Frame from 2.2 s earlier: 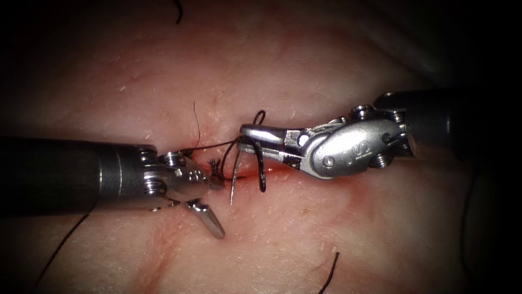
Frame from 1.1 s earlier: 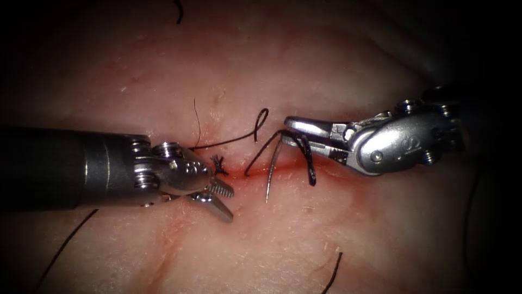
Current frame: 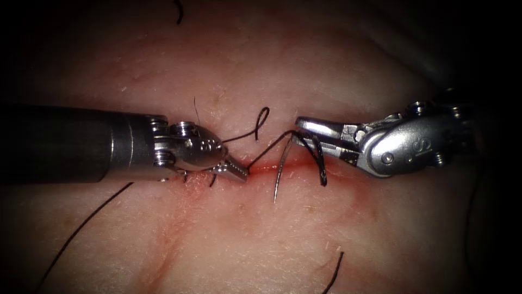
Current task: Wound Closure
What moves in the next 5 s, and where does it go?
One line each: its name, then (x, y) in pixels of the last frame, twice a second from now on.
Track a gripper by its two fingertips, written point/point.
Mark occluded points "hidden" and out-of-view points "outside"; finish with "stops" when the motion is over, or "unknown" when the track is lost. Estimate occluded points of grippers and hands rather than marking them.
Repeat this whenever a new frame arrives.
curved metal suture needle: (291, 155) (291, 156) (285, 154) (271, 154) (253, 155) (248, 162) (254, 158) (258, 153) stops
black suture thread: (222, 154) (220, 156) (216, 156) (209, 153) (202, 149) (201, 150) (207, 150) (209, 148) stops
left gripper: (248, 173)/(245, 180) (247, 171)/(241, 176) (241, 170)/(234, 183) (235, 168)/(230, 191) (232, 166)/(228, 194) (232, 164)/(228, 194) (236, 141)/(231, 188) (231, 194)/(230, 223) (237, 233)/(237, 244) stops
right gripper: (297, 122)/(292, 136) (297, 123)/(292, 138) (291, 121)/(287, 136) (275, 120)/(271, 135) (254, 122)/(250, 135) (247, 130)/(244, 145) (254, 132)/(250, 146) (259, 127)/(256, 140) (260, 125)/(257, 138) (260, 122)/(257, 136) (258, 121)/(256, 136)

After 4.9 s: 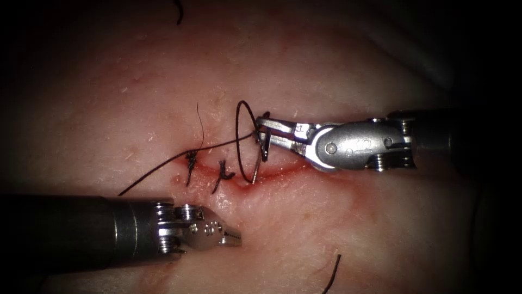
curved metal suture needle: (260, 153) (261, 153) (261, 153) (258, 152) (256, 150) (253, 148) (250, 146) (246, 143) (239, 140) (227, 143) (225, 158)
black suture thread: (210, 145) (210, 146) (210, 147) (210, 146) (209, 144) (207, 143) (204, 142) (202, 141) (199, 138) (193, 139) (191, 141)
left gripper: (241, 234)/(241, 243) (240, 238)/(240, 247) (240, 241)/(240, 250) (241, 238)/(241, 247) (243, 236)/(243, 244) (243, 235)/(243, 243) (244, 235)/(244, 243) (242, 234)/(242, 242) (235, 234)/(234, 242) stops
right gripper: (258, 121)/(256, 136) (258, 123)/(257, 138) (258, 126)/(257, 140) (255, 125)/(254, 138) (253, 124)/(251, 137) (247, 120)/(245, 132) (241, 115)/(239, 127) (235, 110)/(233, 122) (229, 103)/(227, 116) (214, 108)/(213, 119) (211, 124)/(210, 133)

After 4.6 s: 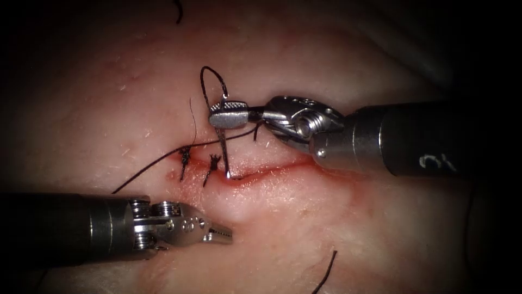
curved metal suture needle: (224, 145) (225, 161) (225, 178) (224, 194) (221, 206) (222, 206) (232, 189) (241, 176) (248, 172) (245, 169) (240, 171)
black suture thread: (192, 140) (191, 141) (189, 143) (189, 145) (190, 149) (193, 149) (198, 145) (203, 142) stops
left gripper: (232, 234)/(231, 242) (231, 234)/(230, 242) (230, 235)/(229, 243) (229, 236)/(228, 243) (226, 237)/(225, 244) (224, 230)/(222, 245) (224, 212)/(220, 246) (227, 196)/(221, 249) (248, 190)/(237, 257) (269, 200)/(262, 240) (267, 207)/(265, 223)
right gripper: (210, 109)/(210, 120) (211, 127)/(210, 136) (211, 145)/(210, 152) (212, 163)/(211, 168) (215, 180)/(214, 186) (225, 180)/(223, 189) (249, 152)/(244, 173) (277, 131)/(271, 162) (317, 138)/(314, 168) (322, 143)/(319, 170) (319, 145)/(317, 168)

